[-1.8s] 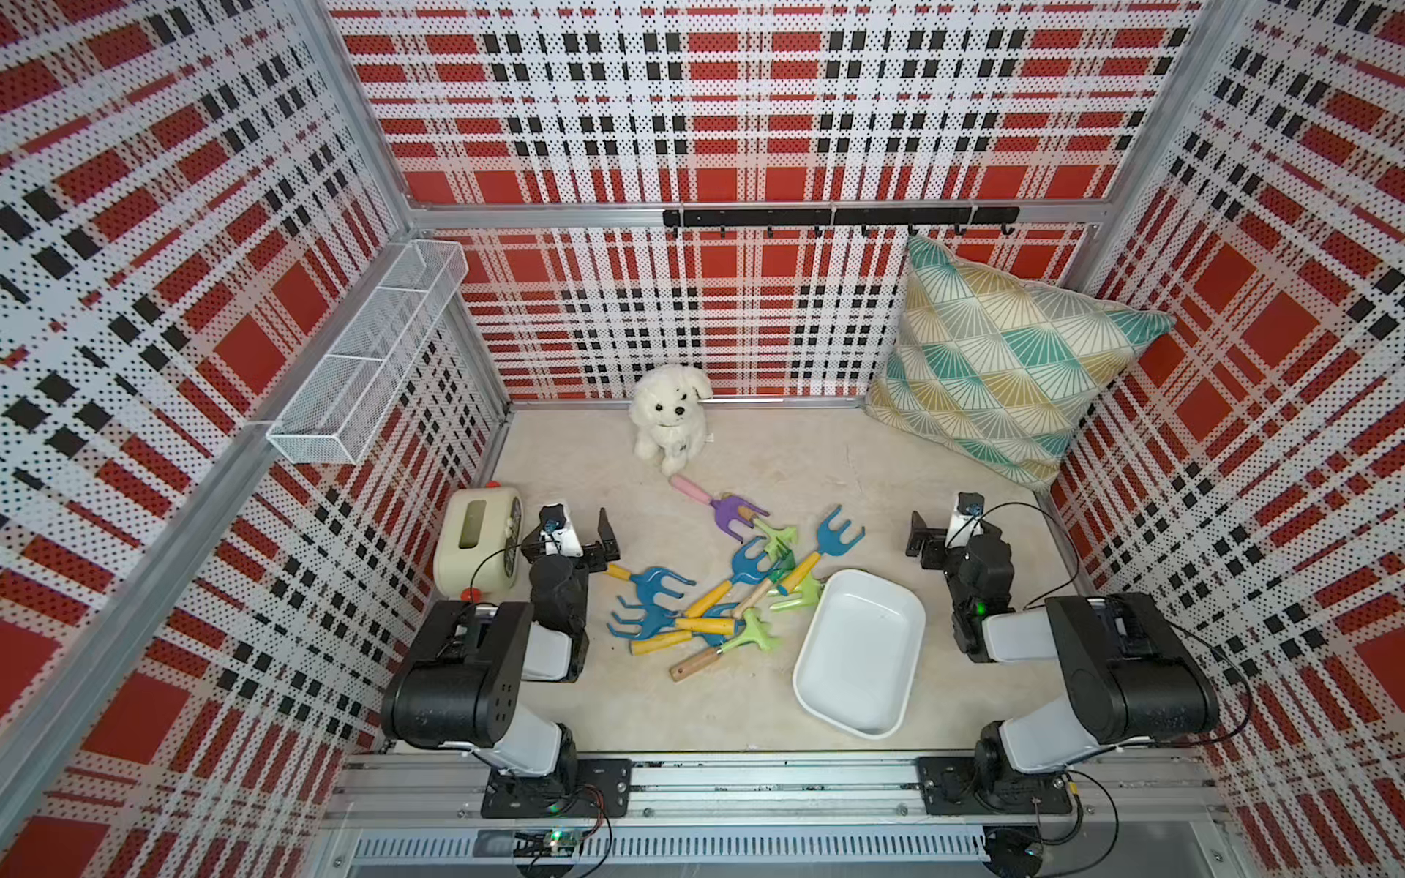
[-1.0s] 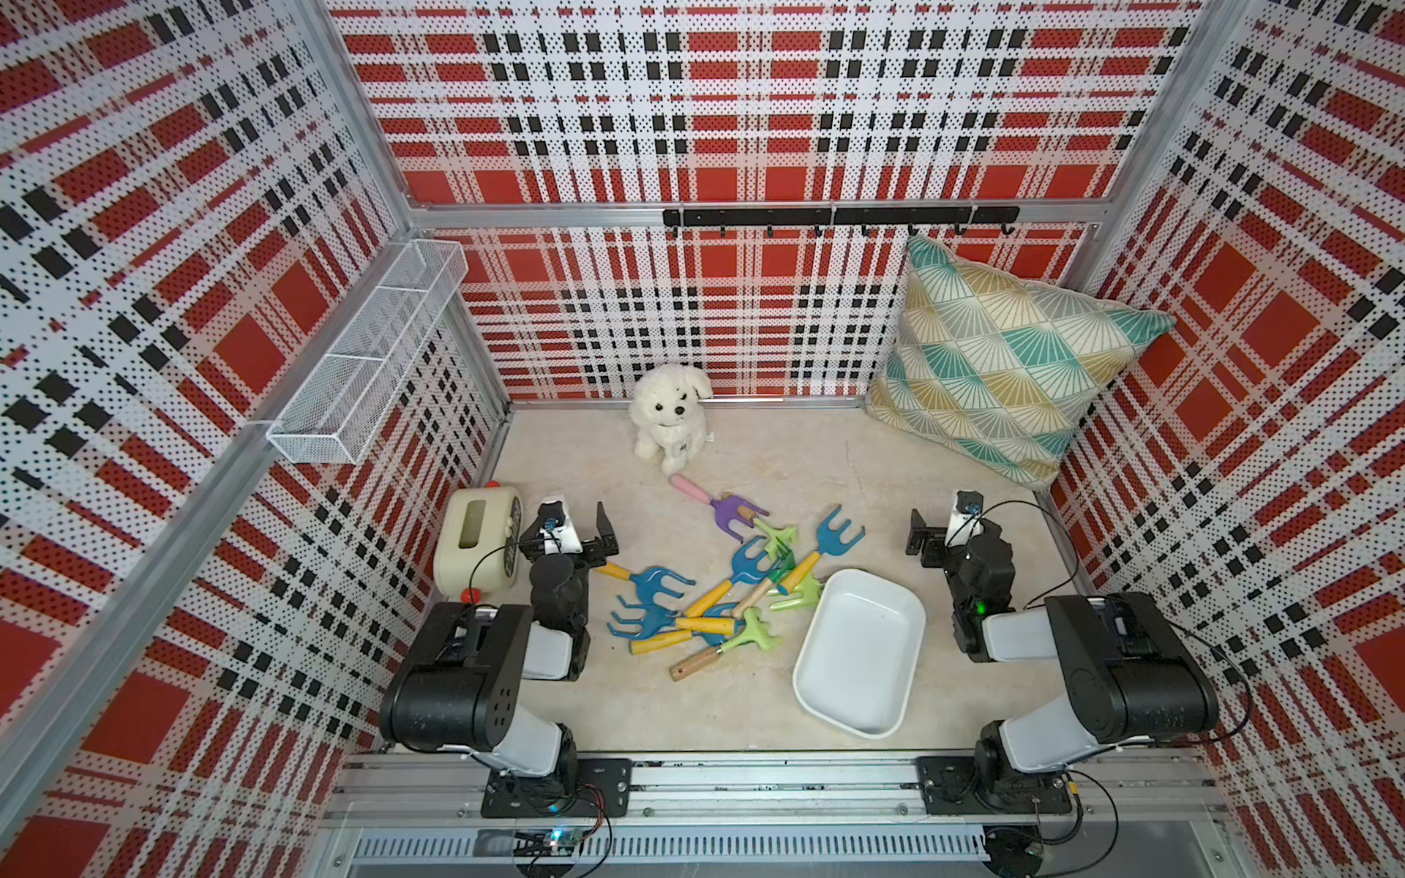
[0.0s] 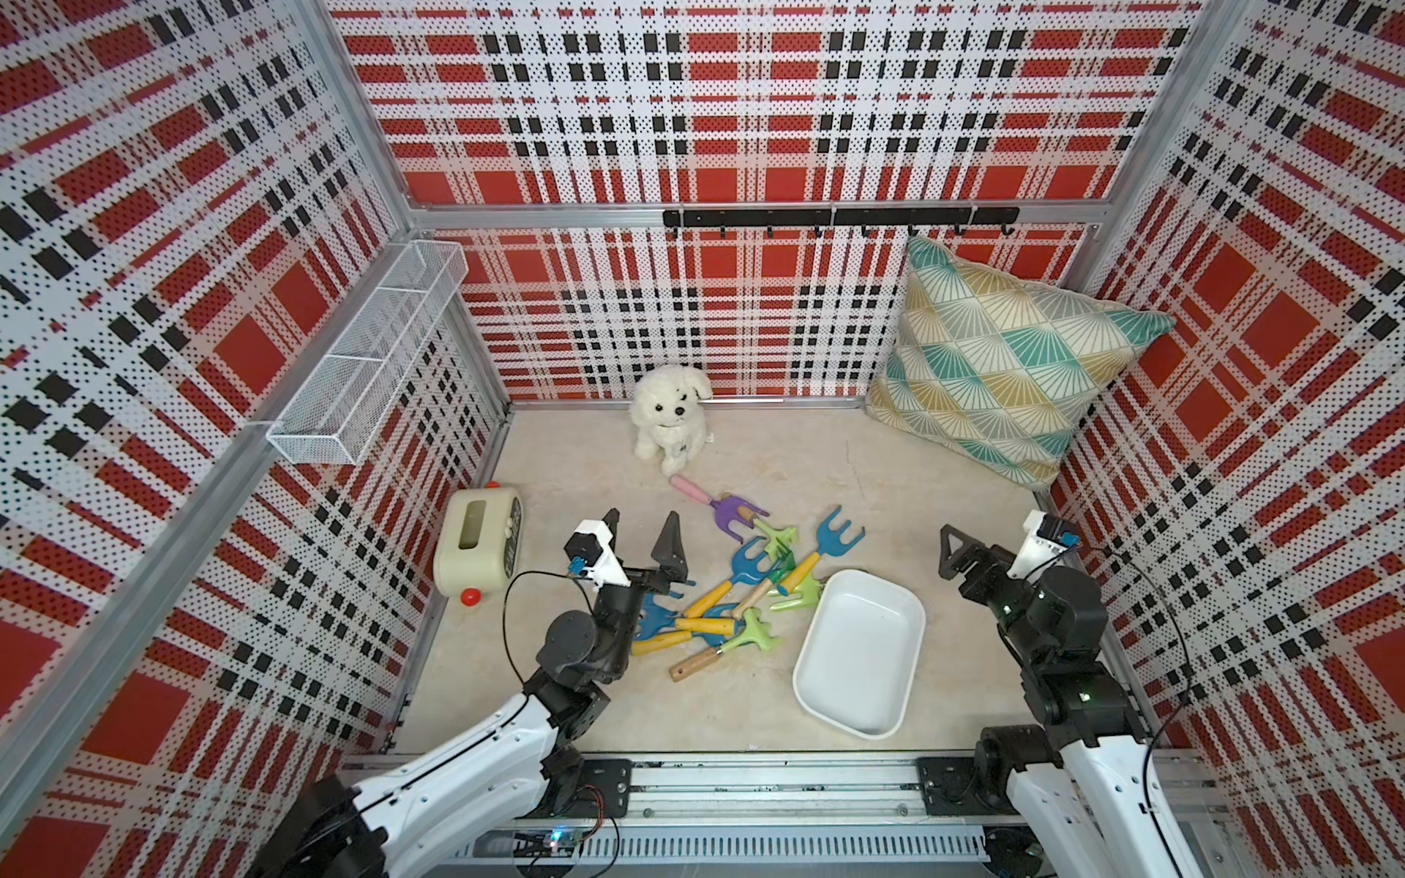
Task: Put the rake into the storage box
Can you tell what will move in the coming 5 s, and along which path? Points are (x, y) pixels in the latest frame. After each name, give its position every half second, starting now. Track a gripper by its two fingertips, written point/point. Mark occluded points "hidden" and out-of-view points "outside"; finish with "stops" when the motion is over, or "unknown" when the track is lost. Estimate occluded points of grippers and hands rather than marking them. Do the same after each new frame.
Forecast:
white storage box: (858, 652) (858, 652) (874, 630) (901, 594) (928, 558) (915, 562) (898, 573) stops
robot's left gripper: (617, 510)/(677, 514) (591, 520)/(644, 514) (614, 534)/(662, 526) (613, 533)/(658, 523) (614, 534)/(657, 524) (615, 533)/(658, 524) (614, 533)/(657, 525) (602, 537)/(646, 524) stops
robot's right gripper: (943, 528)/(991, 548) (916, 601)/(959, 631) (894, 640)/(926, 655) (919, 597)/(925, 599) (1002, 553)/(1007, 557) (953, 560)/(964, 564) (920, 546)/(957, 553) (867, 538)/(914, 542) (803, 553)/(844, 553) (791, 564)/(821, 565) (780, 564)/(804, 565)

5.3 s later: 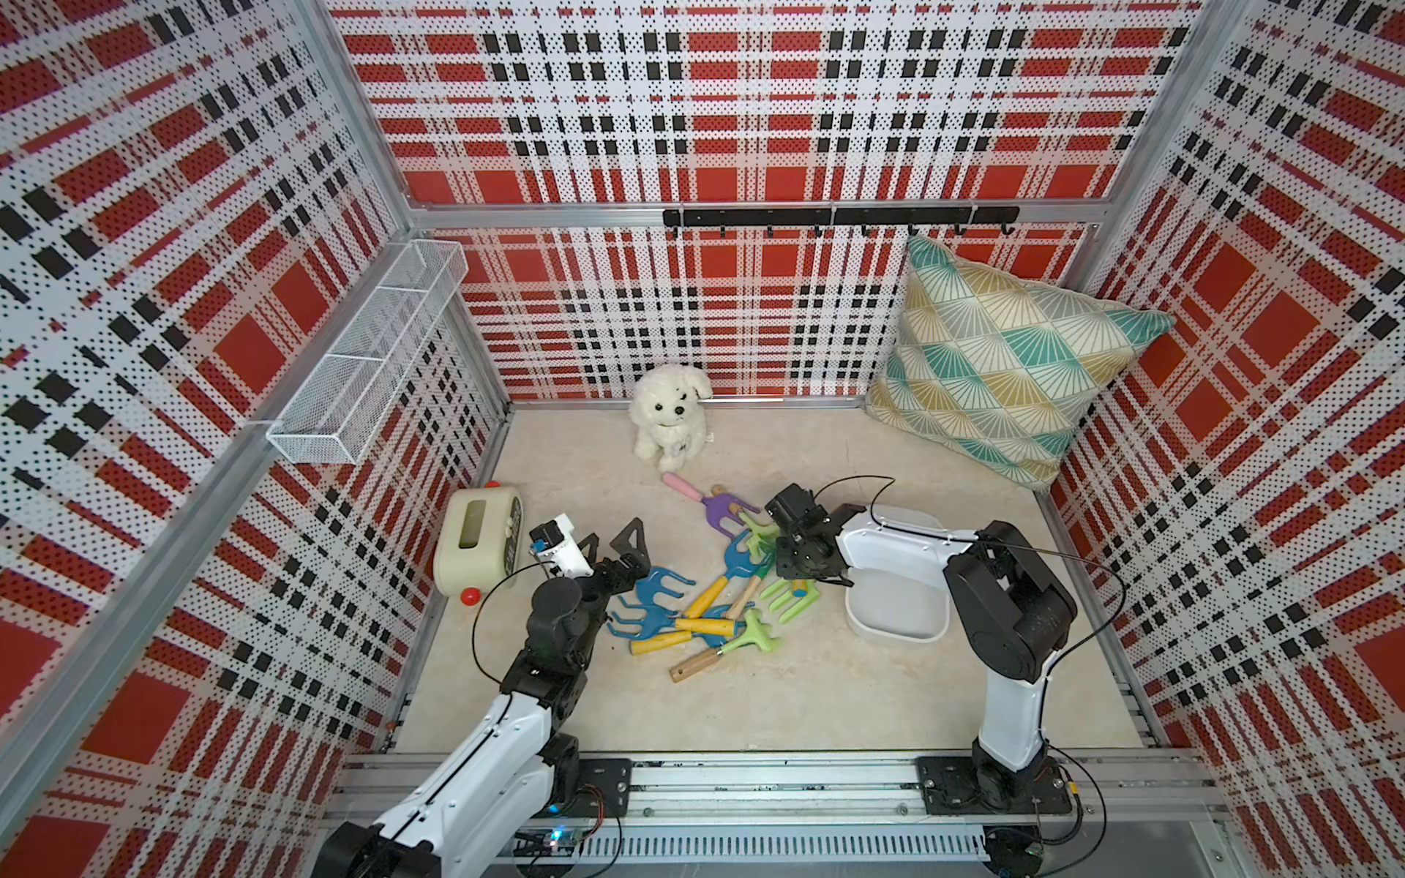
blue fork with yellow handle: hidden (814, 514) (877, 530) (898, 569) (900, 582) stops
blue rake with yellow handle: (648, 579) (648, 579) (648, 579) (648, 579) (648, 579) (648, 579) (658, 572) (669, 562) (681, 548) (683, 547) (681, 531)
robot's left gripper: (594, 537)/(638, 522) (592, 536)/(636, 521) (579, 543)/(621, 522) (583, 551)/(625, 525) (590, 551)/(631, 525) (624, 549)/(668, 524) (615, 579)/(658, 551) (676, 538)/(714, 515) (657, 516)/(690, 498) (671, 516)/(682, 512) (663, 498)/(673, 496)
robot's right gripper: (787, 565)/(802, 565) (805, 537)/(821, 538) (881, 566)/(898, 569) (893, 590)/(909, 593) (876, 579)/(920, 587) (862, 563)/(907, 570) (858, 571)/(903, 577) (856, 571)/(901, 577) (857, 571)/(898, 576) (858, 570)/(895, 575) (847, 570)/(886, 574)

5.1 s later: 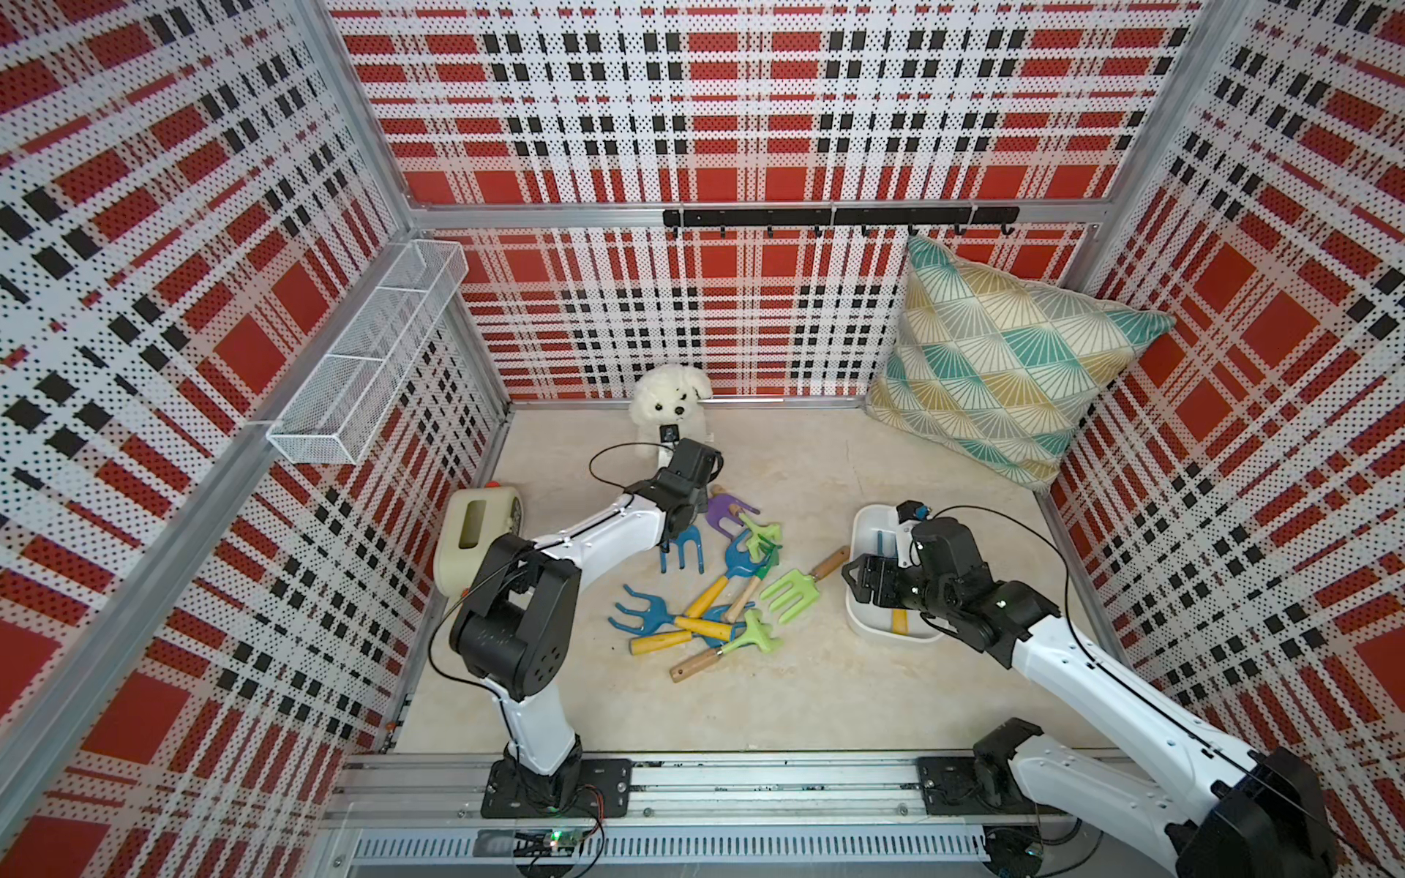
blue rake with yellow handle: (681, 529) (744, 584) (782, 579) (788, 584) (806, 568) (852, 522) (883, 530) hidden hidden (880, 577) (880, 577)
robot's left gripper: (671, 488)/(682, 487) (767, 519)/(778, 527) (805, 538)/(814, 550) (809, 549)/(817, 562) (781, 517)/(818, 560) (701, 513)/(748, 527) (685, 532)/(729, 532) (681, 536)/(724, 534) (677, 546)/(720, 542) (677, 565)/(721, 558) (656, 572)/(702, 558)
robot's right gripper: (843, 570)/(883, 574) (834, 521)/(861, 526) (817, 526)/(836, 531) (803, 538)/(814, 540) (819, 530)/(831, 532) (884, 485)/(900, 484) (919, 479)/(939, 474) (857, 513)/(871, 502) (846, 532)/(861, 516) (853, 553)/(893, 526) (817, 564)/(863, 547)

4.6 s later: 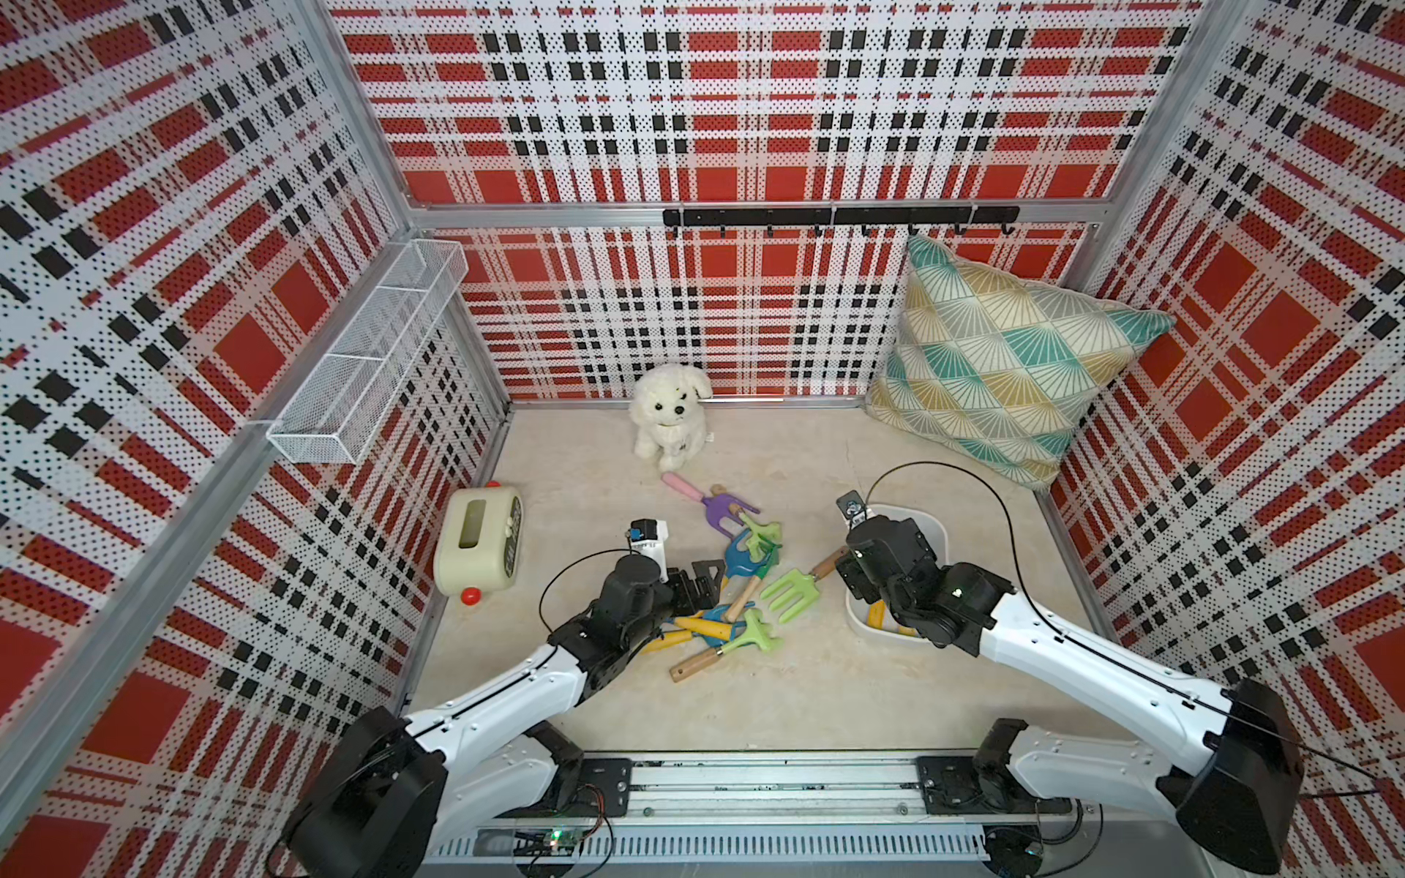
dark green rake with wooden handle: (753, 582) (753, 582) (753, 582) (758, 566) (763, 548) (814, 538) (886, 555) (899, 577) stops
purple fork with pink handle: (711, 505) (711, 505) (711, 505) (695, 504) (675, 503) stops
light green rake with wooden handle: (746, 520) (746, 520) (746, 520) (728, 515) (707, 510) (696, 507) stops
blue fork with yellow handle: (727, 575) (727, 575) (727, 575) (713, 570) (698, 565) stops
robot's left gripper: (676, 572)/(721, 565) (650, 571)/(697, 556) (638, 583)/(684, 566) (632, 585)/(679, 567) (635, 583)/(681, 565) (650, 584)/(697, 570) (657, 575)/(706, 563) (660, 569)/(709, 556) (657, 569)/(706, 555) (662, 573)/(711, 560) (674, 583)/(723, 569)
robot's right gripper: (848, 555)/(893, 529) (796, 568)/(836, 554) (753, 594)/(779, 591) (729, 592)/(756, 590) (743, 580)/(752, 580) (789, 545)/(800, 544) (884, 565)/(896, 567) (891, 595)/(902, 598) (871, 591)/(913, 600) (852, 575)/(900, 582) (799, 620)/(837, 607)

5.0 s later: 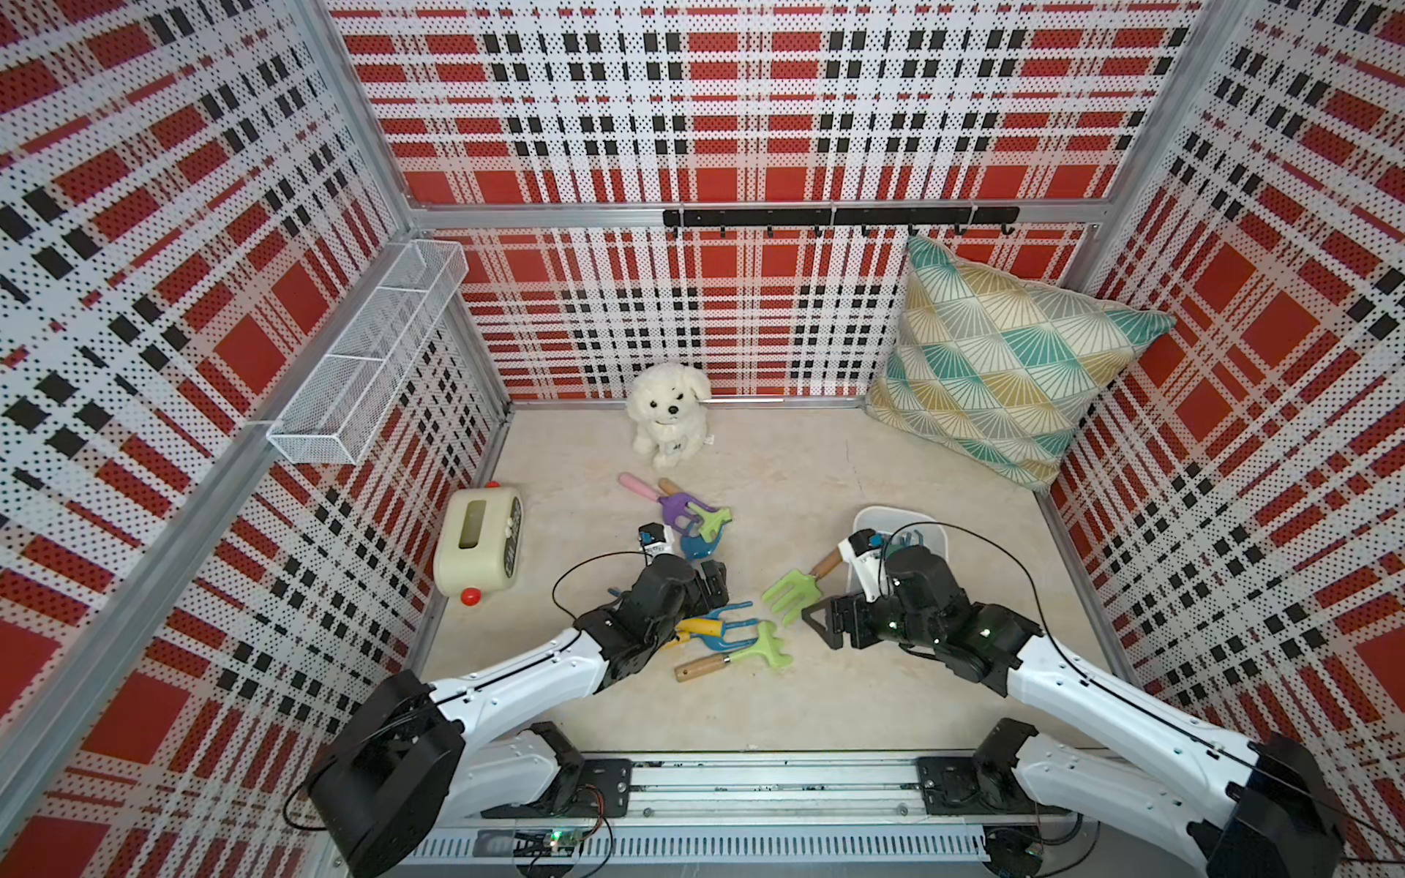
blue rake with yellow handle: (661, 619) hidden hidden (665, 615) (651, 611) (646, 612) (647, 608) (654, 602) (672, 593) (738, 531) (860, 527)
robot's left gripper: (674, 582)/(723, 568) (650, 588)/(698, 567) (633, 587)/(680, 566) (658, 583)/(708, 572) (604, 581)/(647, 555) (585, 597)/(623, 561) (580, 598)/(617, 561) (579, 596)/(615, 558) (574, 585)/(610, 549) (587, 570)/(624, 538) (678, 576)/(731, 567)
robot's right gripper: (804, 615)/(841, 603) (730, 640)/(764, 613) (693, 640)/(725, 614) (746, 602)/(780, 582) (685, 597)/(710, 565) (684, 614)/(700, 579) (680, 625)/(690, 590) (678, 607)/(681, 594) (683, 602)/(686, 588) (737, 553)/(748, 543) (868, 557)/(882, 557)

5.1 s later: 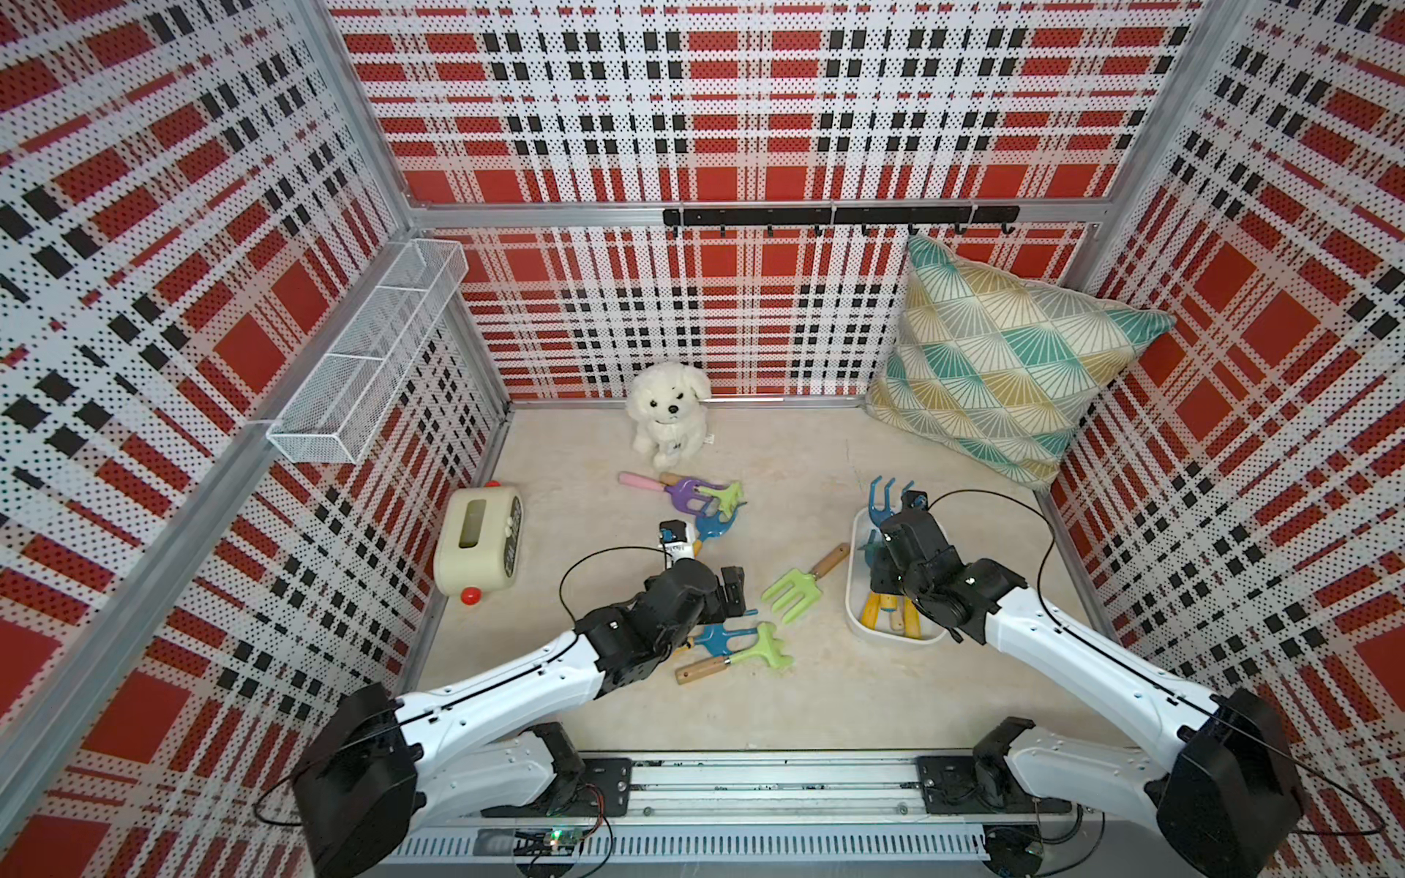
blue rake with yellow handle: (887, 529) (898, 562) (902, 579) stops
light green rake with wooden handle: (735, 656) (735, 656) (735, 656) (735, 656) (744, 672) (748, 674) (753, 676) (808, 621) (869, 566) (886, 572) (889, 579)
robot's left gripper: (687, 580)/(742, 574) (702, 597)/(756, 598) (720, 625)/(774, 637) (710, 650)/(760, 664) (710, 674)/(750, 687) (713, 678)/(741, 688) (744, 671)/(758, 676) (797, 622)/(812, 627) (857, 568)/(872, 571) (881, 572)/(895, 574) (858, 568)/(903, 574)
robot's right gripper: (879, 559)/(894, 560) (893, 569)/(907, 571) (880, 559)/(927, 564) (878, 543)/(936, 550) (872, 546)/(929, 553) (872, 546)/(928, 553) (876, 553)/(933, 559) (890, 546)/(947, 558) (910, 543)/(969, 562) (932, 540)/(991, 564) (930, 542)/(989, 565)

